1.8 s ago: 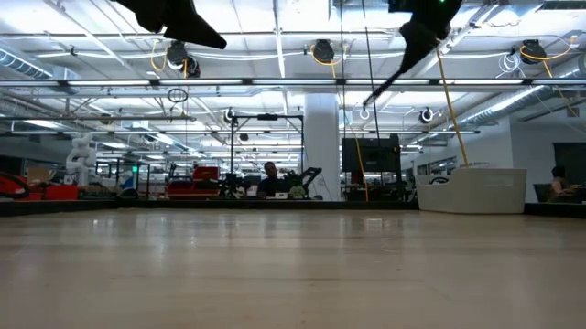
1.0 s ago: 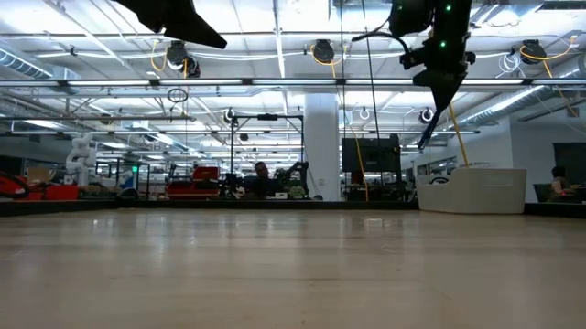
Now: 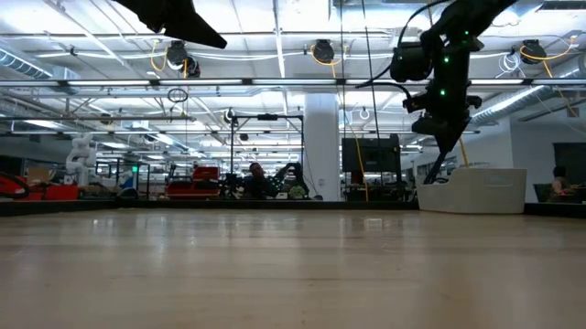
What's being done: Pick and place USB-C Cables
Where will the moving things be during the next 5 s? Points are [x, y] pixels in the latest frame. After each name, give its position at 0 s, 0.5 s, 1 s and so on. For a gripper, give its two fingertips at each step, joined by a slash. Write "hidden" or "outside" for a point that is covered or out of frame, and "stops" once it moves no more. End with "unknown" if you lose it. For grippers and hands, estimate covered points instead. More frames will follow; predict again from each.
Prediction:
robot's left gripper: [226, 46]/[226, 47] [226, 45]/[227, 46] [226, 45]/[227, 46] [226, 45]/[227, 46] [229, 39]/[230, 39] [230, 37]/[231, 38] [231, 36]/[232, 36] [231, 37]/[233, 34] [232, 36]/[233, 32] [232, 41]/[232, 39] [188, 53]/[188, 53]
robot's right gripper: [444, 148]/[448, 146] [452, 163]/[457, 159] [453, 168]/[462, 161] [435, 154]/[446, 149] [415, 123]/[423, 124] [395, 91]/[398, 94] [401, 100]/[400, 100] [406, 97]/[406, 97] [424, 100]/[424, 100] [432, 104]/[432, 104] [433, 101]/[433, 101]

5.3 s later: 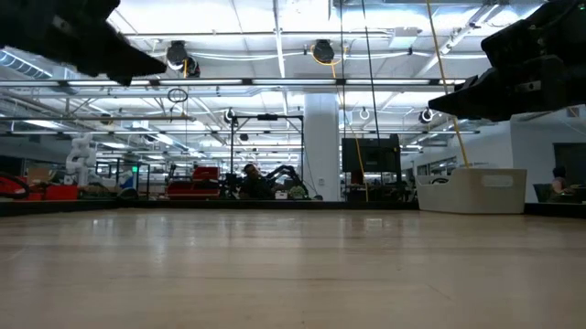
robot's left gripper: [166, 68]/[166, 67] [145, 60]/[144, 60] [143, 63]/[143, 63] [146, 78]/[145, 78] [148, 80]/[148, 80] [148, 79]/[147, 79] [148, 78]/[148, 78] [150, 83]/[150, 83] [149, 83]/[149, 83] [149, 84]/[149, 84] [147, 72]/[147, 72]
robot's right gripper: [433, 101]/[433, 101] [433, 101]/[433, 101] [434, 93]/[434, 93] [440, 89]/[440, 89] [448, 88]/[448, 88] [460, 80]/[460, 80] [458, 94]/[458, 94] [459, 101]/[459, 101] [468, 89]/[468, 89] [468, 84]/[468, 84] [468, 81]/[468, 81]

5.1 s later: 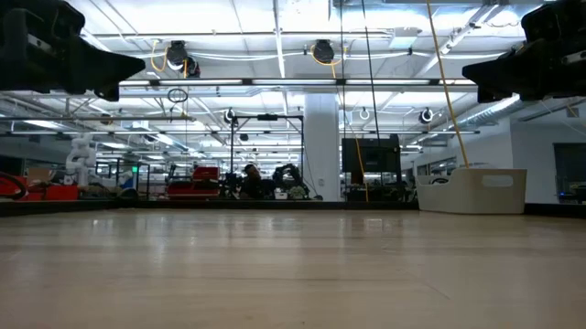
robot's left gripper: [144, 65]/[143, 65] [137, 76]/[137, 76] [137, 83]/[137, 83] stops

